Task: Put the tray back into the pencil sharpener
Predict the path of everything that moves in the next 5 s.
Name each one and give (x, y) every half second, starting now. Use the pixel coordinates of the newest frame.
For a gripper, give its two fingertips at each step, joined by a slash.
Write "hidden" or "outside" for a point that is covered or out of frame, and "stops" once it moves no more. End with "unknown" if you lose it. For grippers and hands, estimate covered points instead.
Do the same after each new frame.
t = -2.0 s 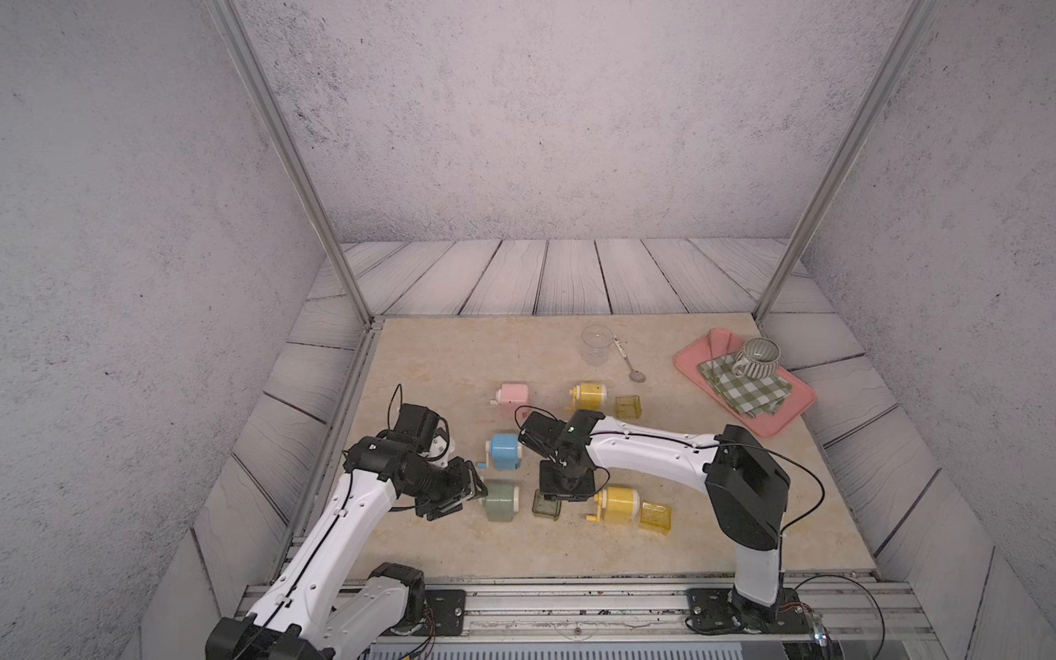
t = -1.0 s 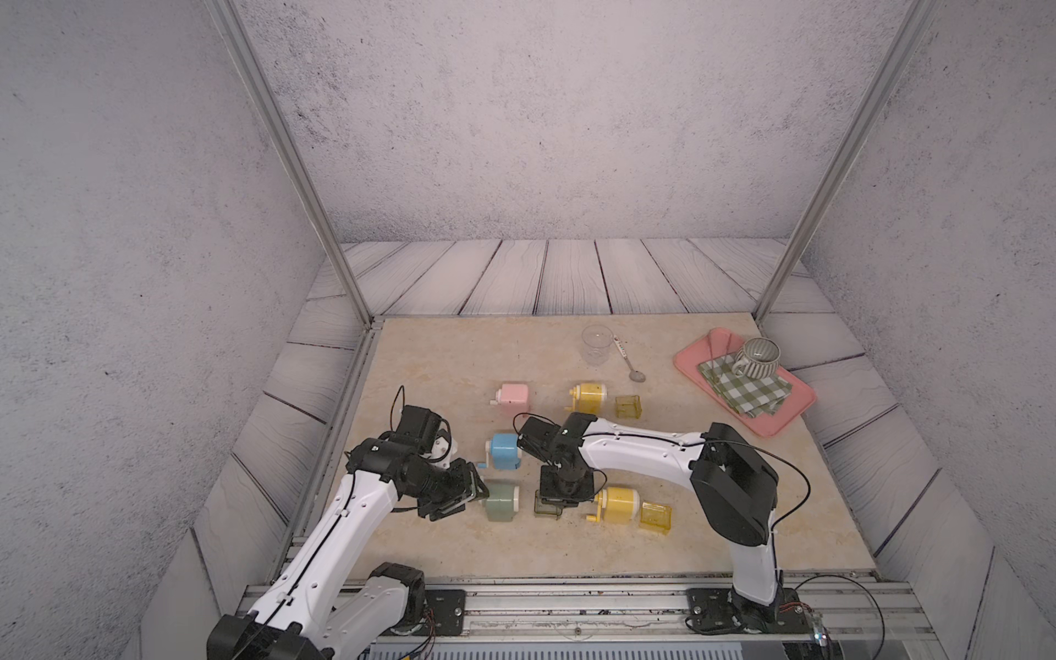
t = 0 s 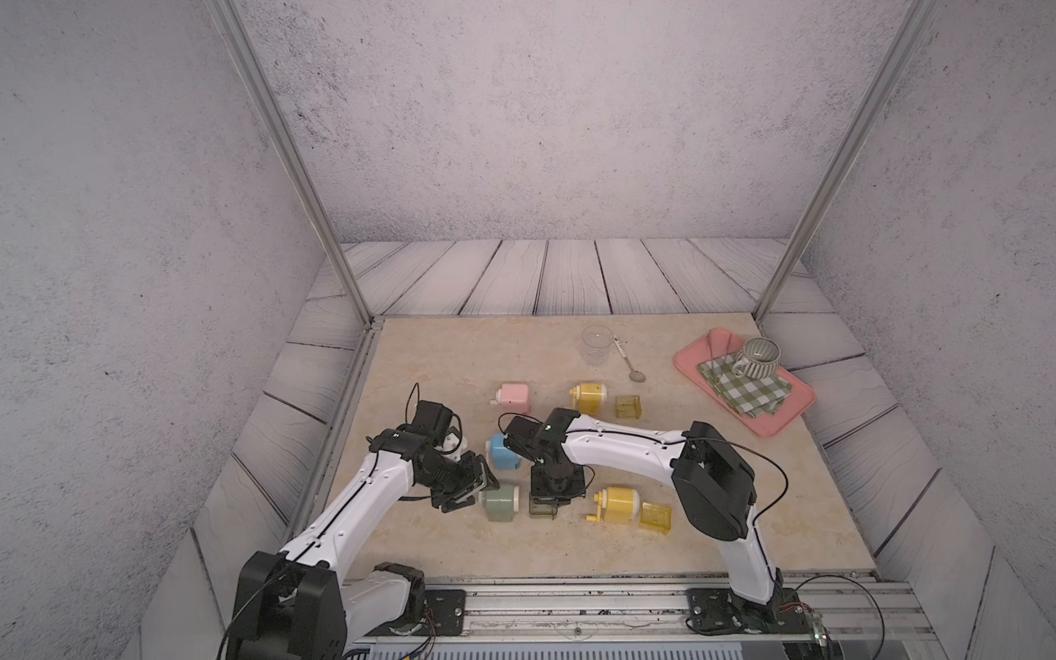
translucent gray-green tray: (543, 503) (537, 505) (532, 503) (533, 506) (532, 508) (528, 507) (526, 506) (524, 505) stops
robot's right gripper: (556, 504)/(557, 504) (550, 507)/(551, 507) (545, 505)/(546, 505) (545, 507)/(546, 507) (545, 508)/(546, 508) (541, 508)/(542, 508) (539, 508)/(539, 508) (537, 506)/(537, 506) stops

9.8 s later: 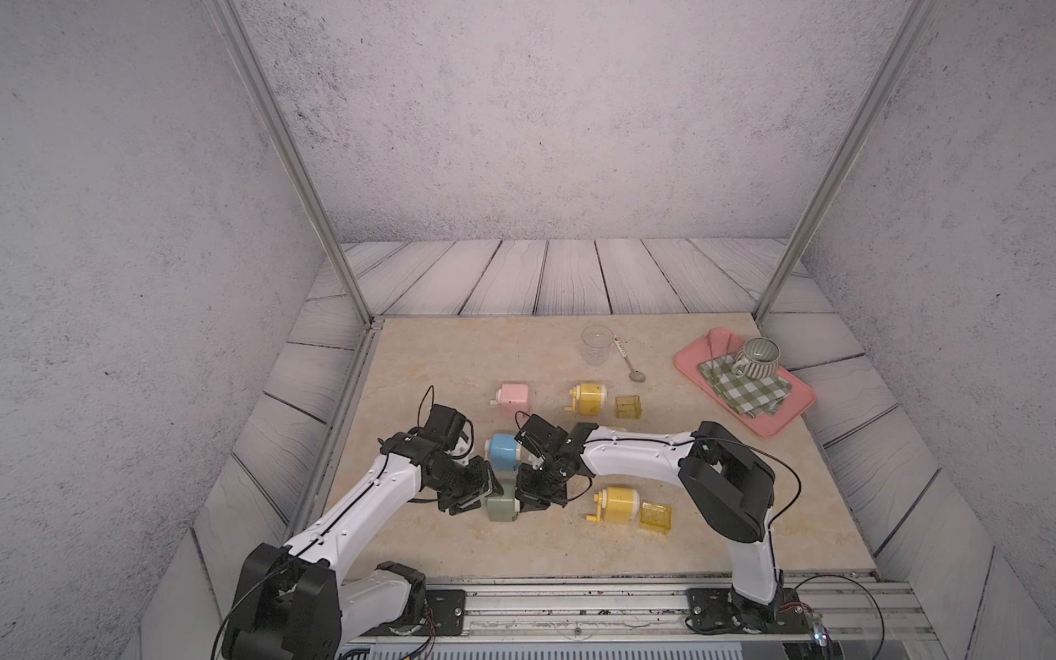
robot's left gripper: (481, 504)/(502, 493) (481, 504)/(502, 493) (476, 505)/(500, 492) (468, 464)/(496, 450) (465, 437)/(490, 424) (515, 378)/(535, 367) (542, 385)/(562, 376) stops
robot's right gripper: (520, 510)/(520, 510) (520, 509)/(520, 509) (526, 500)/(527, 500) (539, 460)/(549, 461) (605, 412)/(620, 415) (633, 394)/(649, 397) (642, 388)/(659, 391) (634, 393)/(647, 395) (632, 399)/(642, 400) (635, 403)/(642, 404) (640, 405)/(640, 405)

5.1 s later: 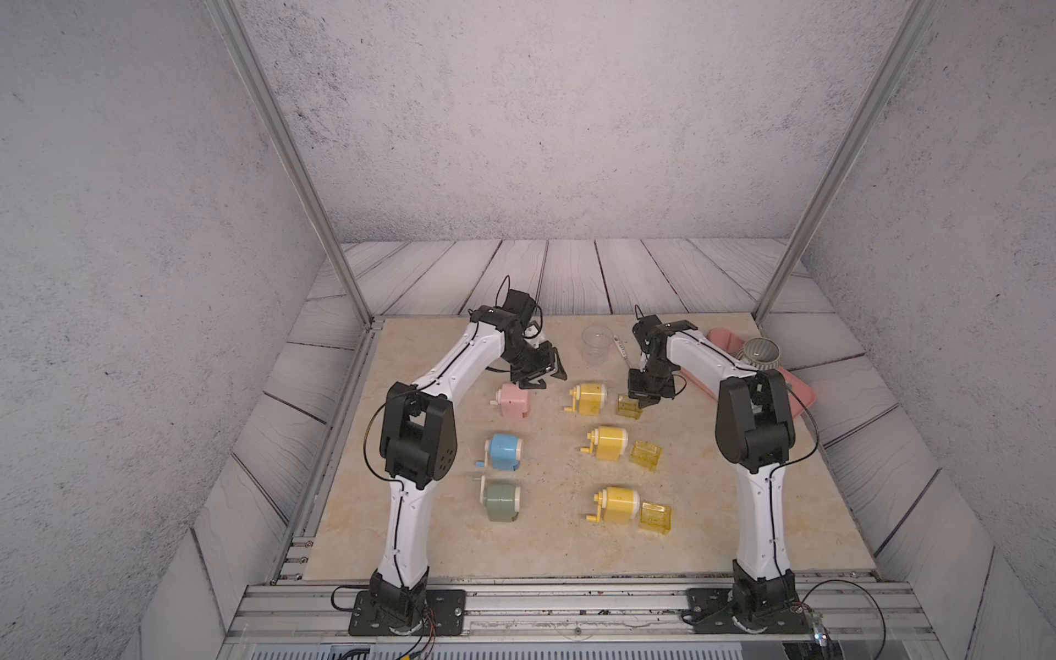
robot's left gripper: (547, 386)/(566, 377) (558, 393)/(580, 384) (567, 392)/(589, 382) stops

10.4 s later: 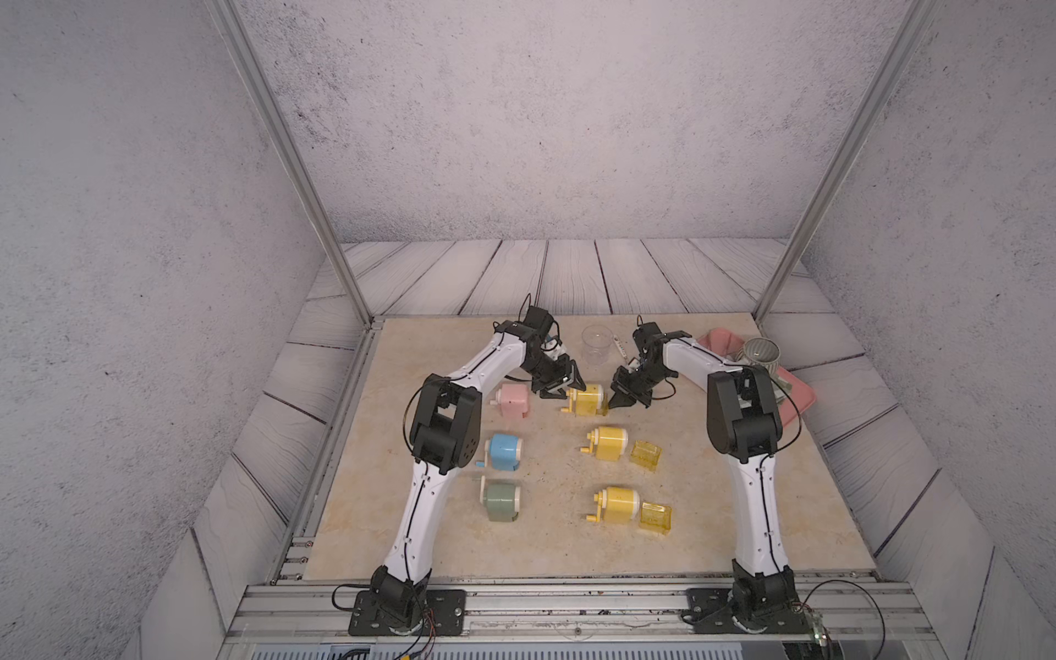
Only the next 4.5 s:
robot's left gripper: (568, 396)/(585, 388) (567, 396)/(584, 388) (567, 396)/(584, 388) (567, 396)/(584, 388) (565, 396)/(582, 387) (565, 397)/(585, 387) (558, 391)/(589, 378) (536, 379)/(565, 367) (530, 407)/(557, 396) (531, 406)/(557, 395)
robot's right gripper: (606, 407)/(606, 407) (605, 404)/(605, 404) (601, 403)/(601, 403) (598, 402)/(598, 402) (596, 401)/(596, 401) (606, 381)/(609, 383) (614, 380)/(620, 384) (645, 399)/(661, 407) (655, 451)/(669, 460) (652, 448)/(666, 455)

